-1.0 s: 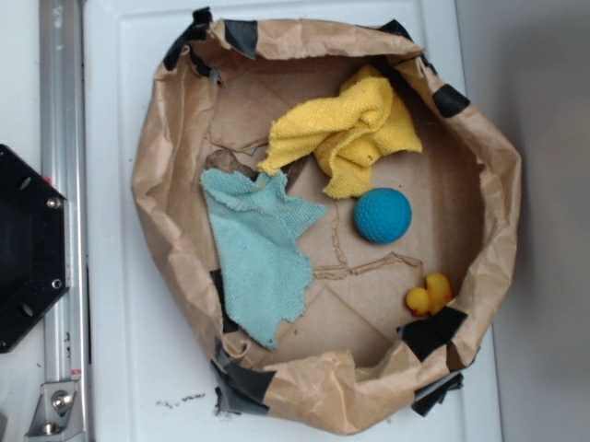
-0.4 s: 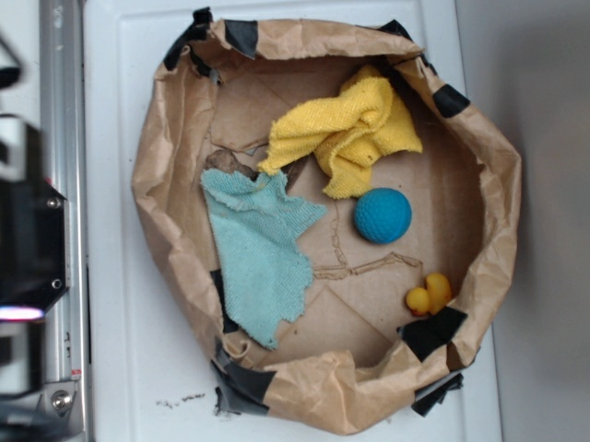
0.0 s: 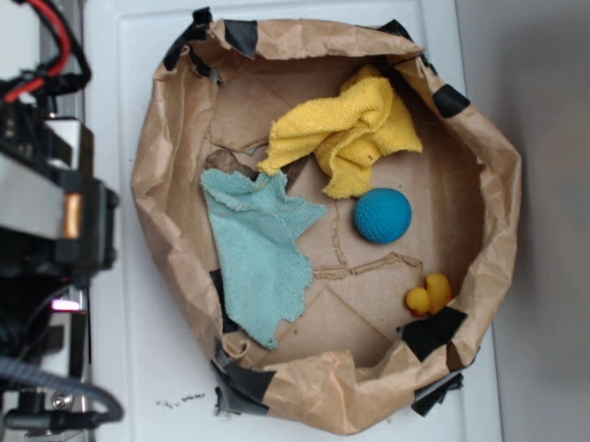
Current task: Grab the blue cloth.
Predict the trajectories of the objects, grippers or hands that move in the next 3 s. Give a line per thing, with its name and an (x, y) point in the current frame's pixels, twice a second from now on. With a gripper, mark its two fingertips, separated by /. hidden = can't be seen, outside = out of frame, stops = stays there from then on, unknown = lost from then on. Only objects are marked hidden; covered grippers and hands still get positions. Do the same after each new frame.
light blue cloth: (261, 250) (261, 250) (261, 250) (261, 250) (261, 252) (263, 252) (286, 251)
blue dimpled ball: (383, 215) (383, 215) (383, 215) (383, 215) (382, 216) (376, 219) (371, 221)
black robot gripper: (55, 152)/(51, 262) (190, 125)/(179, 213) (269, 138)/(258, 212) (258, 150)/(252, 218) (272, 180)/(262, 244) (280, 206)/(273, 249) (289, 218)/(287, 238)

